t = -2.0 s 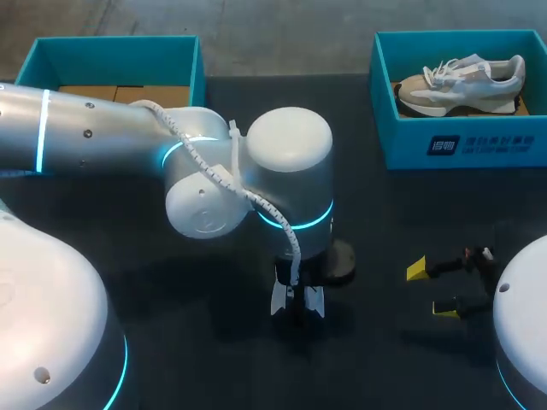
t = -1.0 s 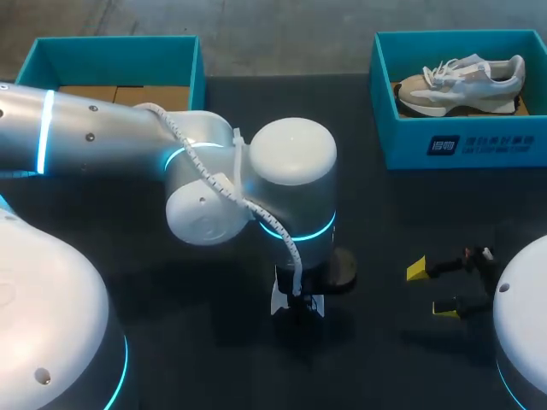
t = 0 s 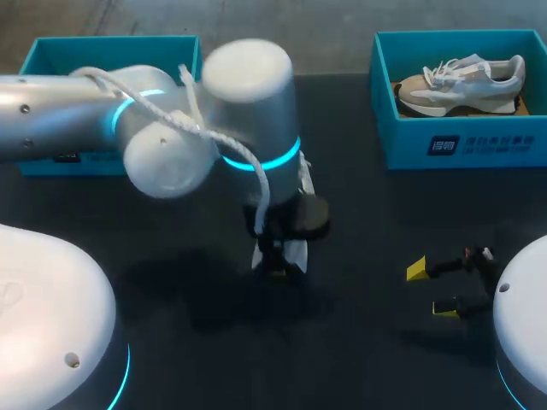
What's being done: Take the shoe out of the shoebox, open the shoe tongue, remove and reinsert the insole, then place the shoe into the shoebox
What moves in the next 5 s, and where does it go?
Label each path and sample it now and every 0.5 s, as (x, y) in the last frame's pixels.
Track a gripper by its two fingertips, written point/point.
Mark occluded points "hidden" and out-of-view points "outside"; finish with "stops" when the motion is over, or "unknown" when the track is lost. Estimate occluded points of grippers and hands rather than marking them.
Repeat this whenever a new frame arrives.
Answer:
white sneaker with black N logo: (279, 205) (245, 143) (211, 82) (171, 37) (120, 20) (70, 12) (48, 8) (37, 7) (38, 7) (51, 12) (64, 18)
robot's left gripper: (280, 258)/(278, 268) (248, 193)/(246, 203) (204, 125)/(201, 134) (156, 79)/(153, 88) (103, 59)/(99, 67) (52, 49)/(48, 57) (30, 36)/(25, 43) (20, 29)/(15, 35) (21, 28)/(16, 33) (11, 44)/(1, 48) (1, 35)/outside

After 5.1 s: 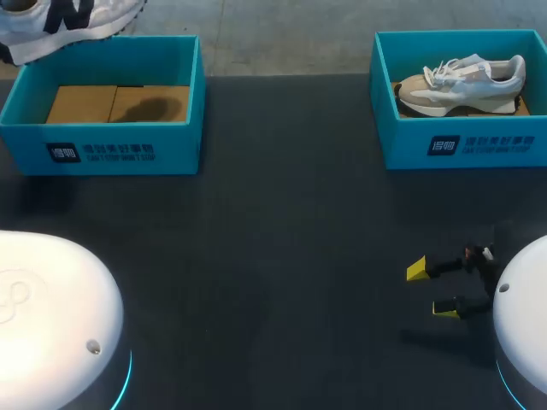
white sneaker with black N logo: (67, 19) (67, 24) (73, 29) (76, 38) (81, 44) (88, 58) (93, 69) (98, 79) (103, 87) (105, 92) (102, 95)
robot's left gripper: outside outside outside (0, 46)/outside (11, 50)/outside (21, 62)/(11, 62) (27, 73)/(17, 72) (35, 82)/(25, 81) (39, 91)/(29, 90) (43, 98)/(34, 98) (37, 99)/(28, 99)

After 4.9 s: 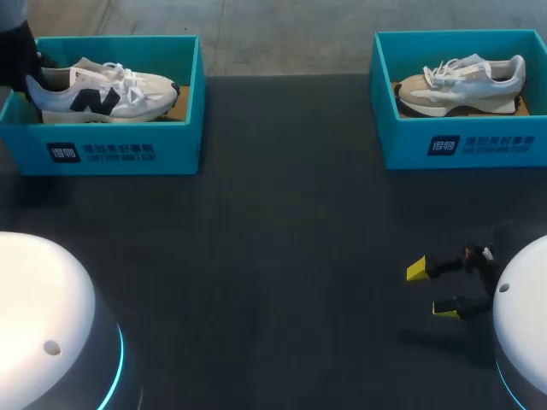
white sneaker with black N logo: (103, 93) (100, 102) (101, 109) (106, 114) (109, 117) (111, 121) stops
robot's left gripper: (39, 99)/(30, 98) (35, 108)/(25, 107) (39, 116)/(29, 115) (43, 121)/(33, 120) (47, 125)/(38, 124) (50, 128)/(41, 127) (52, 131)/(42, 130) (53, 130)/(44, 130) (57, 129)/(39, 128) (56, 121)/(37, 121) (54, 108)/(33, 108)

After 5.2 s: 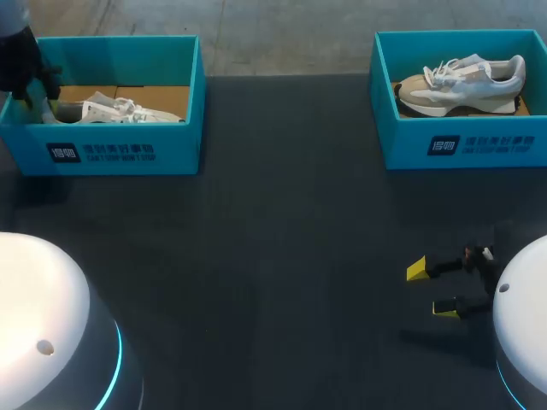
robot's left gripper: (53, 106)/(32, 107) (58, 108)/(32, 108) (54, 91)/(23, 93) (49, 78)/(7, 80) (41, 74)/outside (35, 71)/outside stops
robot's right gripper: (408, 278)/(432, 307) (408, 278)/(432, 307) (408, 278)/(432, 307) (408, 278)/(432, 307) (408, 278)/(432, 307) (408, 278)/(432, 307) (408, 278)/(432, 307) (411, 265)/(436, 292) (429, 212)/(464, 231) (454, 167)/(499, 174) (454, 150)/(501, 146)

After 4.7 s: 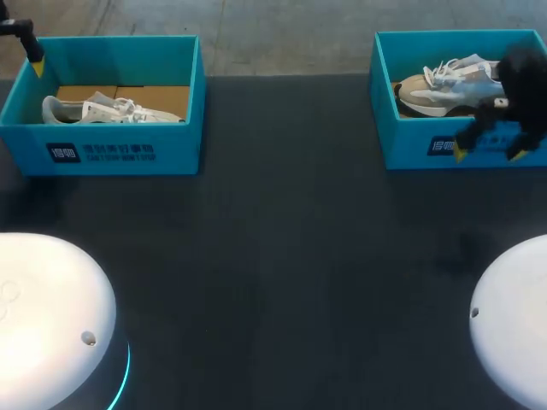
robot's right gripper: (458, 156)/(504, 156) (452, 149)/(499, 145) (462, 143)/(510, 136) (486, 100)/(533, 84) (511, 68)/outside (516, 60)/outside (519, 59)/outside (511, 55)/outside (503, 56)/(543, 42) (509, 56)/(528, 50) (508, 60)/(527, 54)

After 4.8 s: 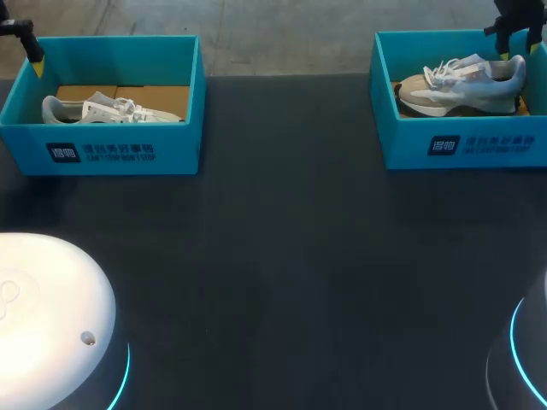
robot's right gripper: (508, 58)/(527, 52) (505, 63)/(526, 57) (508, 67)/(529, 60) (506, 70)/(536, 62) (506, 74)/(531, 68) (507, 78)/(528, 73) (506, 80)/(527, 76) (505, 85)/(526, 81) (505, 85)/(527, 82) stops

